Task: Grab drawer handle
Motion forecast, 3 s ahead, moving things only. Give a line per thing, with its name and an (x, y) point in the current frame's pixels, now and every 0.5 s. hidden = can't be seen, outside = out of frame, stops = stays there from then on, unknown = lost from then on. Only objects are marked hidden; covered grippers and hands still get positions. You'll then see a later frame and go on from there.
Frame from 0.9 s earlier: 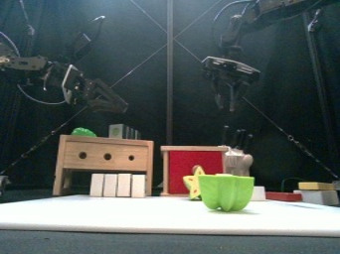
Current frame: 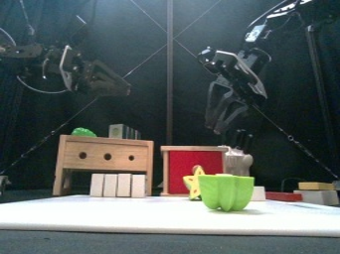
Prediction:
robot's left gripper: (124, 78) (162, 105) (183, 134) (181, 144) stops
robot's right gripper: (221, 119) (219, 137) (223, 141) (211, 150) (204, 154) (202, 163) (201, 163)

